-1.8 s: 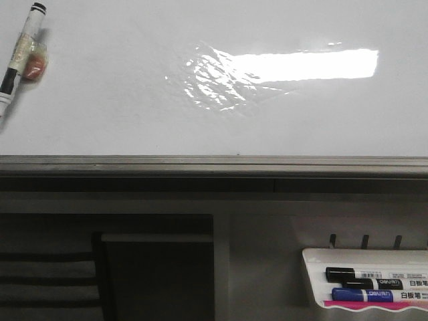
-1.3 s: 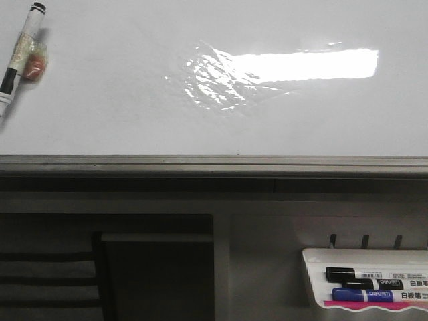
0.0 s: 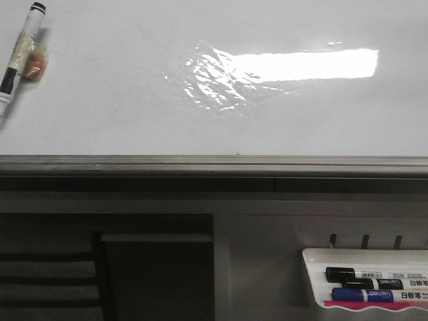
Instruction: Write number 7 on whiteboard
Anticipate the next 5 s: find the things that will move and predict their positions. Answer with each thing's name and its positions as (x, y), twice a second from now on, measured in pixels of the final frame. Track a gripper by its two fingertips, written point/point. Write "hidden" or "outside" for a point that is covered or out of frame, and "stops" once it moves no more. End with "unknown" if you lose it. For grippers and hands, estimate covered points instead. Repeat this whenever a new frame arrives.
black whiteboard marker with taped red magnet: (21, 62) (21, 62) (21, 62) (21, 62) (21, 62) (21, 62) (21, 61) (32, 61) (74, 66) (115, 71) (137, 72)
left gripper: outside outside outside outside outside (29, 94)/(7, 59) (34, 93)/(13, 62) (34, 91)/(16, 68) (57, 104)/(47, 73) (80, 116)/(78, 78) (96, 112)/(98, 74)
right gripper: outside outside outside outside outside outside outside outside outside (271, 17)/(290, 25) (248, 29)/(268, 34)

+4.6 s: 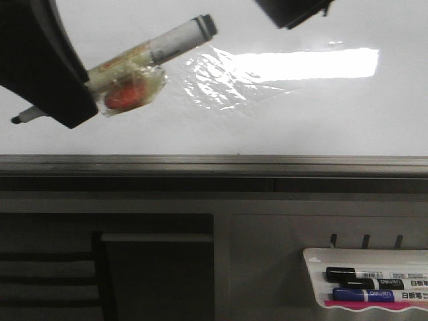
black whiteboard marker with taped red magnet: (124, 72) (140, 72) (156, 72) (193, 64) (314, 25) (324, 25) (306, 35) (288, 44) (271, 46) (254, 47) (278, 34)
left gripper: (84, 119)/(84, 79) (98, 111)/(102, 73) (112, 102)/(120, 66) (124, 96)/(134, 62) outside outside outside outside outside outside (101, 28)/(94, 0)
right gripper: (271, 17)/(290, 25) (242, 32)/(263, 36) (214, 46)/(235, 47) (191, 58)/(213, 56) outside outside outside (296, 33)/(316, 41) (284, 31)/(305, 39) (268, 28)/(292, 37) (322, 15)/(336, 17)

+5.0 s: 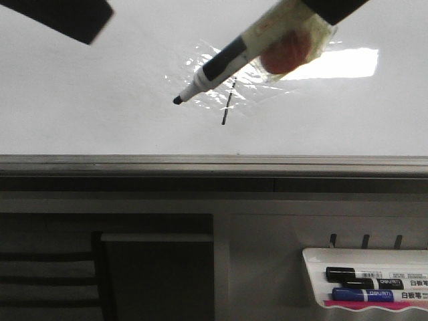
black whiteboard marker with taped red magnet: (278, 34) (280, 34) (283, 35) (285, 35) (282, 31) (139, 39) (4, 47) (0, 60) (0, 66) stops
left gripper: (101, 28)/(94, 0) (144, 50)/(138, 20) (187, 71)/(182, 39) (230, 93)/(226, 59) (229, 88)/(226, 55) outside outside (11, 64)/(3, 99) outside outside outside
right gripper: (322, 15)/(336, 17) (324, 15)/(338, 17) (326, 15)/(339, 17) (328, 15)/(341, 17) (335, 24)/(347, 14) outside outside outside outside outside outside

